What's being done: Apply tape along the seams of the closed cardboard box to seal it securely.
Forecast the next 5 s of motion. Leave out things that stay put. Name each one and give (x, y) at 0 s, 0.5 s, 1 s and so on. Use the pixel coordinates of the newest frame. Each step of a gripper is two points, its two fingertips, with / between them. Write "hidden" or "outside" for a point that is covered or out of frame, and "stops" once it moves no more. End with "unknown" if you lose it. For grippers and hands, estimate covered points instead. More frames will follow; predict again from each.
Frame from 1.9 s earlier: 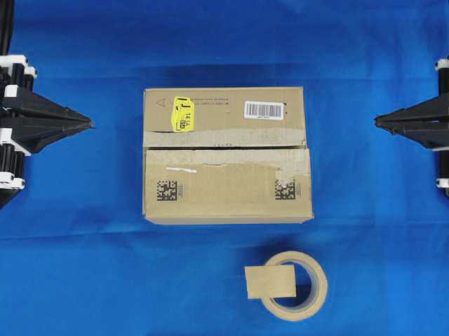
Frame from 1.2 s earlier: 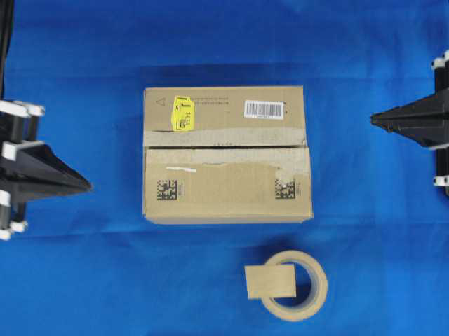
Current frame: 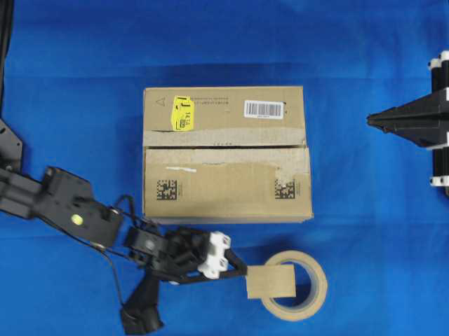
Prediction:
strip of tan tape: (270, 281) (270, 281) (271, 282) (259, 276) (253, 221) (249, 153) (239, 141) (232, 144) stops
robot's left gripper: (247, 276)/(225, 280) (267, 283)/(246, 286) (251, 281)/(248, 281) (252, 282)/(250, 283) (248, 199)/(247, 199) (240, 135)/(238, 137) (218, 144)/(216, 146) (211, 146)/(209, 148) stops
robot's right gripper: (376, 129)/(374, 112) (376, 129)/(374, 112) (376, 129)/(374, 112) (375, 129)/(374, 113) (372, 131)/(371, 114) (367, 133)/(365, 116) (363, 134)/(362, 118) (354, 137)/(353, 121) (303, 154)/(302, 105) (246, 148)/(248, 109) (232, 157)/(236, 121)

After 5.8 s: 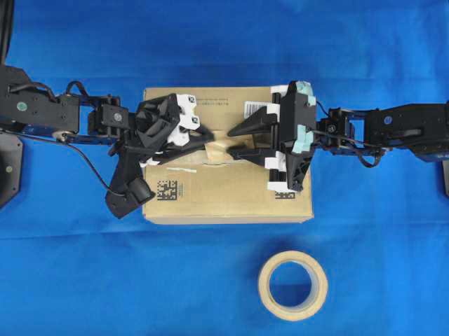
robot's left gripper: (214, 142)/(203, 149) (220, 136)/(199, 150) (215, 138)/(190, 151) (217, 136)/(194, 150) (214, 118)/(201, 143) (219, 143)/(219, 146) (228, 141)/(228, 144) (216, 142)/(215, 144) (201, 142)/(202, 144) (214, 136)/(213, 139) (229, 159)/(229, 162)
robot's right gripper: (232, 161)/(236, 127) (232, 161)/(237, 127) (233, 161)/(238, 128) (237, 161)/(241, 128) (251, 154)/(254, 117) (241, 127)/(242, 114) (219, 138)/(221, 126) (223, 146)/(225, 135) (250, 153)/(252, 142) (254, 144)/(255, 132) (226, 148)/(227, 135)

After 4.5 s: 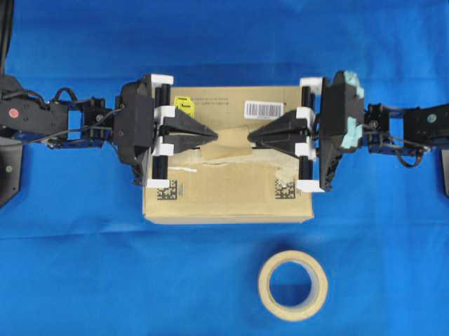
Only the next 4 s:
robot's left gripper: (215, 137)/(215, 139) (229, 160)/(229, 163) (221, 165)/(221, 167) (208, 165)/(207, 167) (204, 161)/(203, 164) (174, 149)/(173, 152) (117, 148)/(117, 151) (93, 149)/(93, 152) (92, 150)/(92, 153)
robot's right gripper: (254, 144)/(255, 131) (225, 148)/(226, 136) (219, 158)/(221, 146) (239, 165)/(241, 154) (258, 167)/(260, 156) (307, 154)/(307, 140) (361, 162)/(359, 149) (364, 166)/(362, 154) (363, 166)/(362, 153)

